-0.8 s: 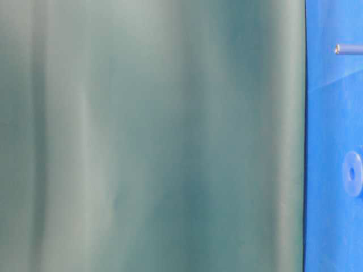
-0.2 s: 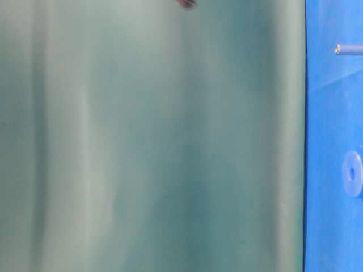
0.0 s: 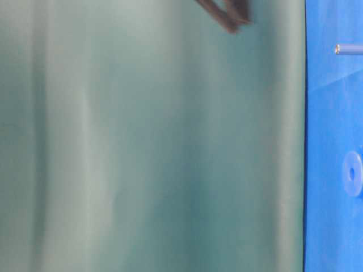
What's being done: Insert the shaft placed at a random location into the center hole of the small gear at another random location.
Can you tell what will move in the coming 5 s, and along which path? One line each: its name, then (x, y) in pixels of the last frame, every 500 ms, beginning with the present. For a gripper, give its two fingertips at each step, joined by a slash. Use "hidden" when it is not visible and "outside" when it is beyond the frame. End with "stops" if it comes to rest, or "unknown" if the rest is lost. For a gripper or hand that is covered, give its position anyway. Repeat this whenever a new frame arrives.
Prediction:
light blue shaft: (355, 50) (355, 50) (355, 50) (355, 50) (328, 76) (301, 103) (297, 171) (307, 179) (321, 177) (318, 175) (304, 173)
black robot gripper: (247, 24)/(234, 32) (339, 55)/(315, 54) (356, 55)/(335, 54) (346, 55)/(338, 55) (316, 81)/(309, 81) (285, 107)/(281, 108) (281, 175)/(277, 175) (291, 184)/(287, 184) (305, 182)/(300, 183) (301, 181)/(297, 181) (287, 179)/(283, 179)

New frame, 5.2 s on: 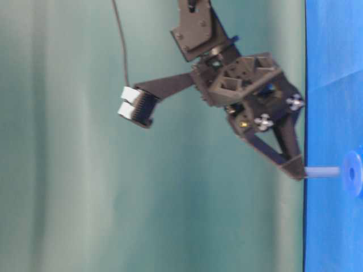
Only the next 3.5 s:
light blue shaft: (319, 172) (353, 172) (358, 172) stops
black robot gripper: (302, 178)/(298, 178) (337, 178)/(332, 178) (347, 178)/(342, 179) (351, 182)/(345, 181) (338, 182)/(328, 179) (270, 178)/(264, 177) (244, 151)/(240, 152) (235, 100)/(228, 101)

